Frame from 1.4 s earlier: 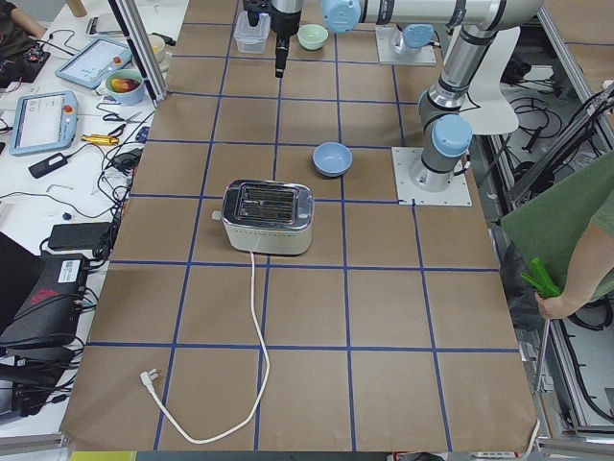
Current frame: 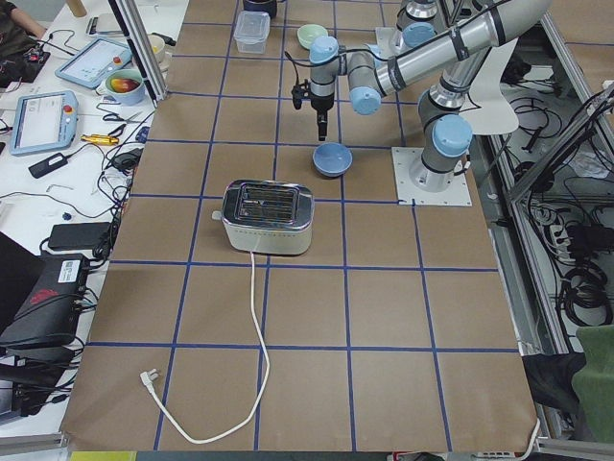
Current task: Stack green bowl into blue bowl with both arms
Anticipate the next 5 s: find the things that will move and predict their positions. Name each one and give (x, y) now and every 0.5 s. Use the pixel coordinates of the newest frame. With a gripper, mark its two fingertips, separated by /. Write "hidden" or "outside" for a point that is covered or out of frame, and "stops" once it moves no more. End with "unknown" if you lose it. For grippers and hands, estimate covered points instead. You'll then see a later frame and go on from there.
blue bowl: (332, 159) (323, 150) (314, 141) (302, 128) (287, 111) (273, 94) stops
robot's left gripper: (323, 141)/(322, 123) (331, 158)/(330, 144) (321, 144)/(321, 143) (294, 104)/(294, 103) (271, 83)/(271, 82) (269, 81)/(269, 80) (264, 73)/(262, 65) (264, 75)/(265, 56) (272, 86)/(276, 67) (278, 86)/(282, 66) (280, 85)/(283, 66)
robot's right gripper: outside outside outside outside outside outside outside outside outside (315, 27)/(317, 16) (318, 31)/(318, 28)

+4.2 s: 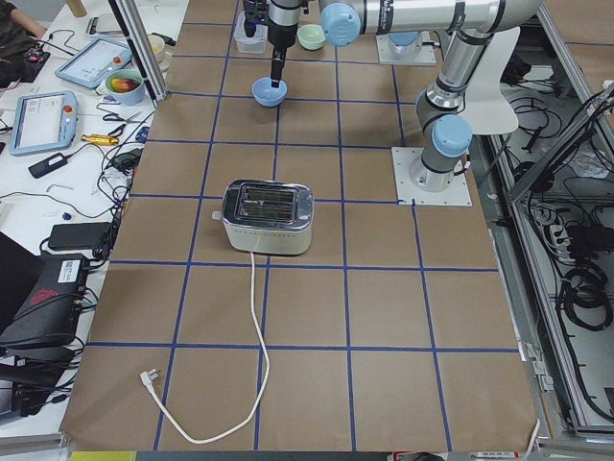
green bowl: (312, 37) (307, 35) (302, 33) (293, 35) (264, 51) (265, 72) (266, 86) stops
robot's right gripper: (311, 14)/(313, 2) (316, 30)/(318, 22) (317, 29)/(317, 29) (297, 24)/(298, 24) (273, 47)/(273, 46) (269, 72)/(269, 72) (275, 78)/(275, 77) (269, 70)/(273, 63) (266, 8)/outside outside outside

